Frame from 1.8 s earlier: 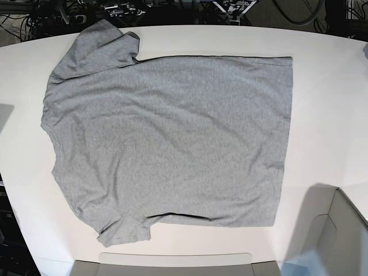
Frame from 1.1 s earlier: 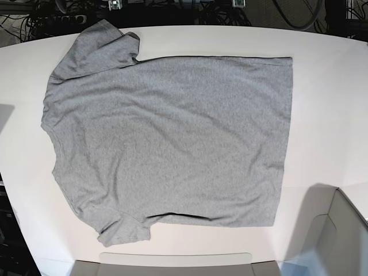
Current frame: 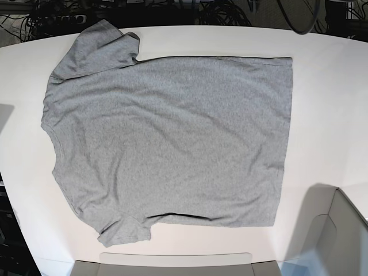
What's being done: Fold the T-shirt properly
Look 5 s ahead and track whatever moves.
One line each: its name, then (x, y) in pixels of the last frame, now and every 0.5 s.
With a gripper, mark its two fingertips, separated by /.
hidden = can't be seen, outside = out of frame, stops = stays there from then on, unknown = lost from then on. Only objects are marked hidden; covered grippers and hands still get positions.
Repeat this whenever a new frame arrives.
grey T-shirt: (163, 135) (163, 135) (163, 135) (163, 135) (163, 135) (163, 135) (163, 135) (163, 135) (162, 133) (165, 125) (165, 130)
robot's left gripper: (251, 1)/(250, 1) (250, 0)/(249, 0) (250, 1)/(250, 1) (269, 14)/(265, 14) (291, 55)/(286, 57) (294, 59)/(290, 62) (283, 59)/(279, 62) (273, 62)/(269, 64) (275, 56)/(274, 57) (285, 50)/(284, 50) (286, 64)/(285, 65)
robot's right gripper: (87, 7)/(85, 7) (62, 35)/(53, 32) (73, 54)/(65, 51) (73, 55)/(65, 51) (76, 52)/(68, 49) (76, 52)/(69, 49) (77, 52)/(69, 49) (84, 50)/(76, 47) (81, 38)/(81, 38) (62, 46)/(62, 46) (56, 72)/(56, 72)

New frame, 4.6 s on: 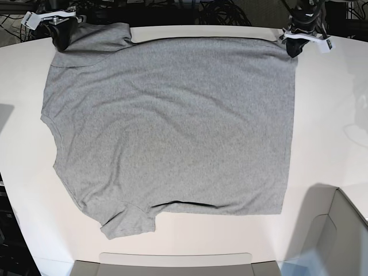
grey T-shirt: (165, 124) (165, 131) (165, 147) (165, 153) (165, 156) (165, 157) (165, 158) (165, 158) (164, 147) (163, 118) (165, 104)
robot's left gripper: (284, 51)/(283, 51) (290, 67)/(290, 67) (295, 99)/(295, 99) (294, 118)/(293, 119) (294, 131)/(294, 131) (287, 136)/(287, 136) (298, 136)/(296, 139) (265, 121)/(265, 122) (264, 87)/(264, 87) (264, 49)/(264, 49) (275, 37)/(275, 37)
robot's right gripper: (60, 50)/(59, 50) (55, 79)/(55, 79) (56, 110)/(56, 110) (57, 132)/(57, 132) (56, 143)/(55, 142) (59, 151)/(56, 150) (58, 159)/(47, 155) (67, 134)/(67, 134) (66, 109)/(66, 109) (57, 81)/(57, 81) (53, 79)/(53, 79)

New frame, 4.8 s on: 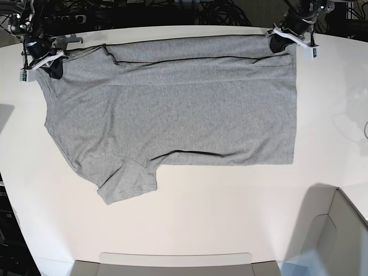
robot's left gripper: (268, 32)/(268, 32) (290, 57)/(290, 57) (279, 86)/(278, 86) (272, 95)/(272, 95) (273, 98)/(272, 98) (269, 96)/(269, 96) (265, 95)/(265, 96) (264, 96)/(263, 96) (264, 96)/(263, 96) (268, 115)/(268, 115) (303, 159)/(296, 163)
robot's right gripper: (56, 75)/(56, 75) (35, 104)/(35, 104) (44, 159)/(44, 159) (62, 138)/(62, 138) (61, 127)/(60, 127) (61, 188)/(52, 187) (80, 175)/(72, 174) (92, 187)/(83, 187) (87, 175)/(78, 174) (101, 170)/(92, 170) (98, 169)/(89, 169)

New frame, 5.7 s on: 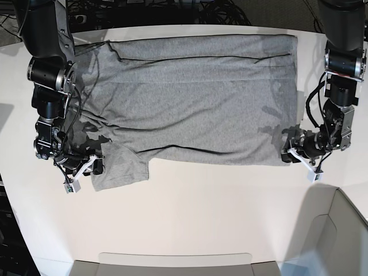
grey T-shirt: (167, 101) (166, 101) (165, 100) (164, 95) (164, 88) (164, 82) (163, 76) (163, 74) (163, 74) (161, 74) (159, 74)
robot's left gripper: (283, 151)/(276, 151) (279, 152)/(278, 152) (283, 151)/(282, 151) (292, 132)/(291, 132) (293, 108)/(292, 108) (298, 93)/(297, 93) (294, 73)/(293, 73) (289, 67)/(288, 67) (288, 63)/(286, 62) (282, 59)/(274, 54) (295, 62)/(284, 58)
robot's right gripper: (98, 169)/(90, 169) (96, 173)/(96, 173) (92, 183)/(91, 183) (91, 168)/(90, 168) (79, 146)/(78, 147) (70, 129)/(69, 129) (57, 111)/(56, 111) (56, 88)/(55, 89) (56, 80)/(55, 81) stops

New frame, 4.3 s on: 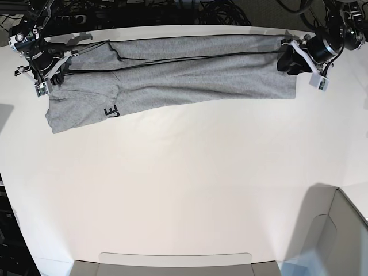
grey T-shirt: (163, 74) (159, 74) (159, 75) (159, 77) (158, 77) (178, 82) (181, 81) (163, 82) (153, 82) stops
robot's left gripper: (284, 65)/(276, 60) (290, 62)/(280, 58) (291, 61)/(279, 56) (277, 66)/(267, 62) (256, 62)/(255, 61) (298, 72)/(296, 72) (300, 82)/(298, 81) (249, 79)/(247, 79) (202, 85)/(201, 85) (204, 84)/(195, 84) (197, 81)/(193, 81)
robot's right gripper: (56, 82)/(55, 82) (54, 82)/(53, 82) (57, 84)/(56, 84) (59, 85)/(58, 85) (59, 87)/(58, 87) (60, 103)/(57, 103) (66, 103)/(54, 105) stops

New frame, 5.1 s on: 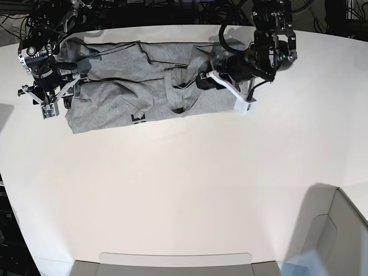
grey T-shirt: (153, 82) (153, 82) (153, 82) (153, 82) (153, 82) (153, 82) (153, 82) (154, 81) (156, 81) (149, 83) (143, 85)
robot's left gripper: (199, 80)/(196, 80) (210, 70)/(209, 70) (186, 55)/(185, 55) (180, 73)/(178, 73) (204, 77)/(202, 76) (170, 77)/(169, 76) (169, 74)/(168, 73) (174, 67)/(173, 67) (174, 68)/(172, 67) (177, 67)/(175, 67) (171, 65)/(169, 64)
robot's right gripper: (65, 106)/(53, 108) (65, 105)/(53, 107) (65, 105)/(53, 106) (65, 105)/(53, 107) (65, 106)/(53, 107) (65, 106)/(53, 107) (55, 94)/(45, 94) (62, 86)/(54, 84) (102, 97)/(95, 97) (105, 95)/(103, 95) (67, 108)/(65, 108)

